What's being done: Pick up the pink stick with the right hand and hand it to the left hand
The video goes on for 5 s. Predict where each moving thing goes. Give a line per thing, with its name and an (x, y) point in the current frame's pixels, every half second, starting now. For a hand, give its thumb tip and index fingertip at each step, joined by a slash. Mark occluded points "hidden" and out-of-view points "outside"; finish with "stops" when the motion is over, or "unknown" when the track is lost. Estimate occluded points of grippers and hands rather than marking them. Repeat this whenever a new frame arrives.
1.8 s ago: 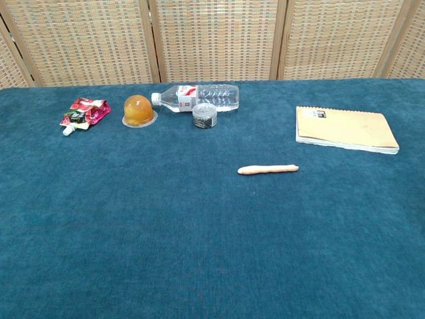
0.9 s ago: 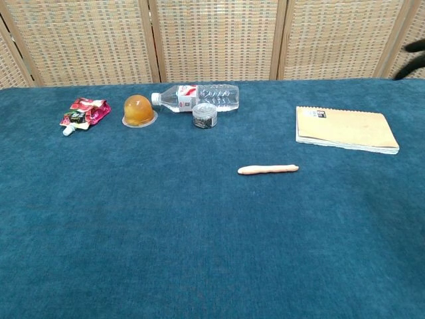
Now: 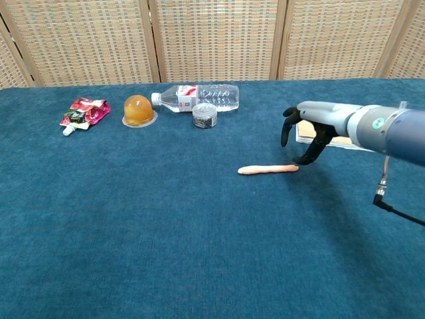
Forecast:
pink clay stick: (268, 169) (268, 169) (268, 169) (268, 170) (262, 167) (234, 150) (198, 130) (175, 126) (160, 125) (167, 125) (170, 123)
left robot hand: outside outside outside outside outside outside outside outside (107, 130)/(124, 91) (142, 137)/(158, 101) (152, 136)/(164, 107)
right robot hand: (294, 160)/(283, 146) (287, 171)/(280, 159) (280, 173)/(275, 164) (278, 174)/(275, 167) (273, 169)/(271, 163) (249, 153)/(248, 147) (212, 132)/(213, 127) (189, 129)/(191, 123) (175, 130)/(177, 124) (177, 134)/(179, 128) (178, 135)/(180, 128)

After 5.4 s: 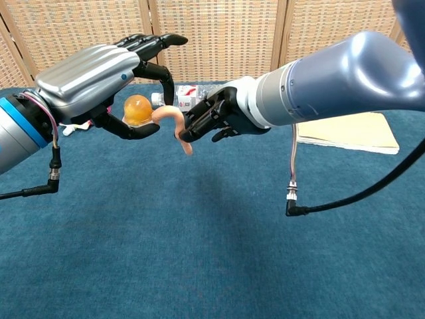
pink clay stick: (176, 123) (179, 122) (179, 119) (178, 122) (177, 126) (178, 126) (179, 126) (182, 125) (186, 125) (188, 122) (181, 108)
left robot hand: (159, 127)/(169, 105) (165, 122)/(173, 104) (155, 116)/(170, 92) (157, 119)/(173, 94) (165, 124)/(180, 101) (171, 126)/(181, 109) (176, 126)/(180, 114) (178, 123)/(182, 114) (181, 120)/(185, 112) (180, 114)/(182, 108) (155, 91)/(156, 86)
right robot hand: (180, 135)/(181, 128) (181, 138)/(183, 131) (184, 135)/(185, 128) (185, 135)/(186, 128) (185, 138)/(186, 131) (187, 138)/(187, 131) (189, 137)/(189, 130) (191, 136)/(191, 130) (194, 136)/(193, 130) (197, 135)/(196, 129) (207, 131)/(205, 125)

